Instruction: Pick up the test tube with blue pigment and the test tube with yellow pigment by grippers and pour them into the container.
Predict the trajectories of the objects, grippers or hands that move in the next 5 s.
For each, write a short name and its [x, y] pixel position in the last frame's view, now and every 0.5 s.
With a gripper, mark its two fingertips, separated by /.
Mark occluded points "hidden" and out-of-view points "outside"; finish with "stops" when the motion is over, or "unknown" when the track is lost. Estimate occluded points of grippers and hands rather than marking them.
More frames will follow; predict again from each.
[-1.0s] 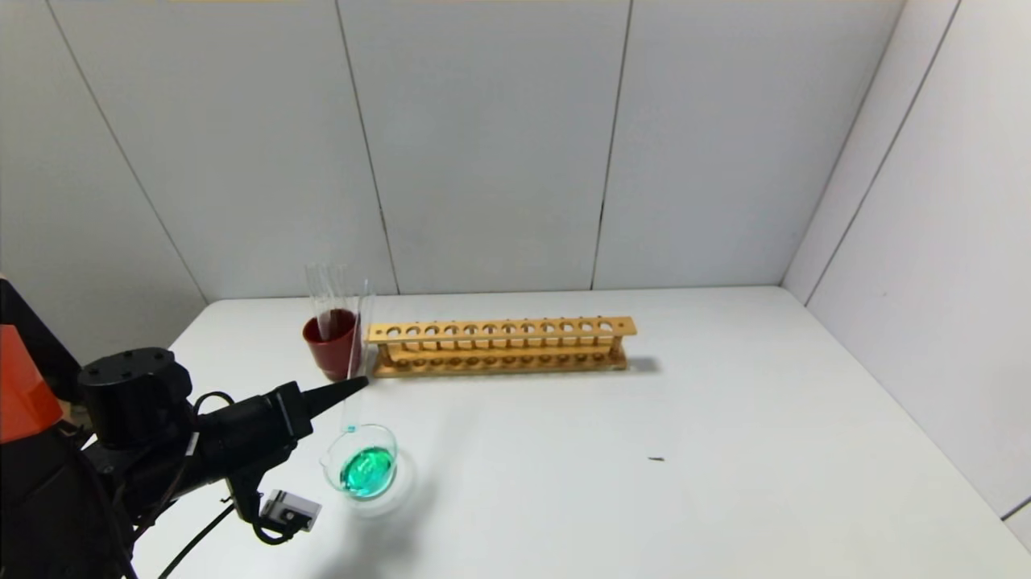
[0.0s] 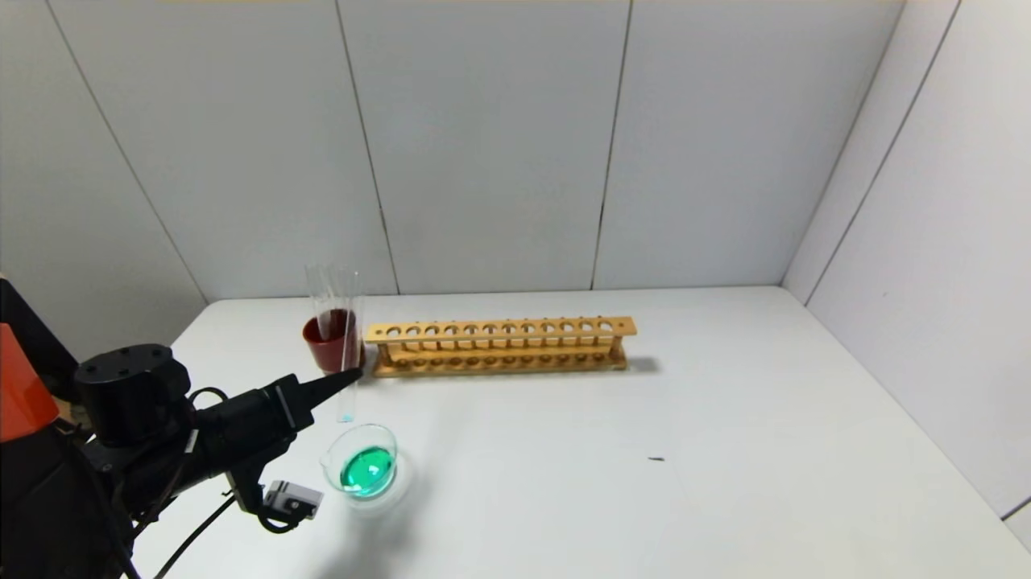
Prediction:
clear glass test tube: [351, 349] [347, 330] [330, 309] [306, 282] [282, 255] [260, 231] [267, 244] [292, 276] [301, 300] [303, 308] [305, 317]
robot's left gripper: [356, 379]/[351, 382] [358, 350]/[355, 357] [338, 313]/[341, 324] [331, 268]/[340, 278] [316, 258]/[328, 266] [255, 228]/[269, 233] [261, 230]/[274, 232] [282, 255]/[293, 256] [291, 285]/[302, 286] [300, 305]/[310, 306] [289, 308]/[326, 310]

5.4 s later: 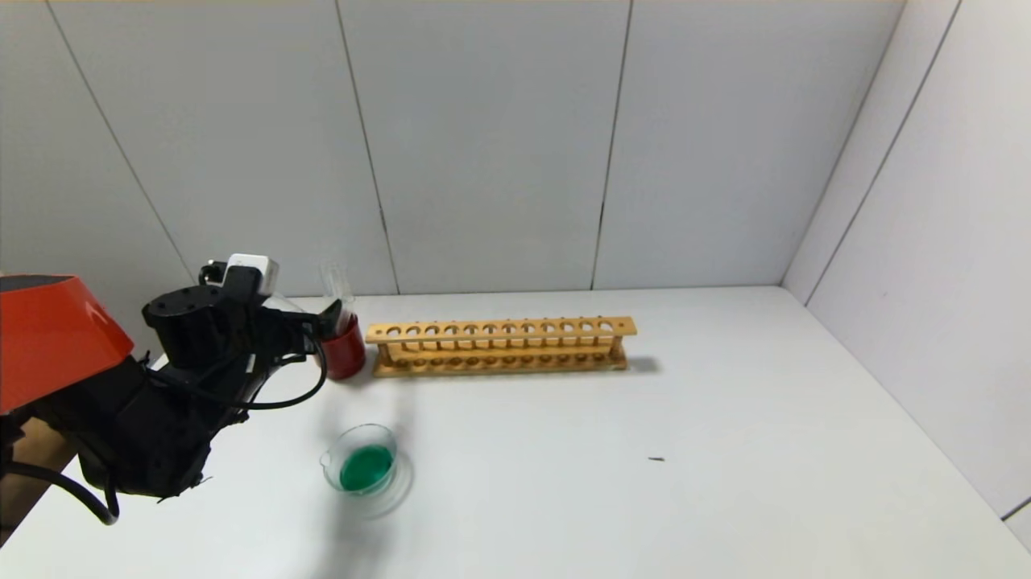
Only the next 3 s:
robot's left gripper: [272, 302]/[338, 306] [255, 273]/[328, 280] [152, 238]/[255, 254] outside/[17, 402] outside/[20, 567] outside outside

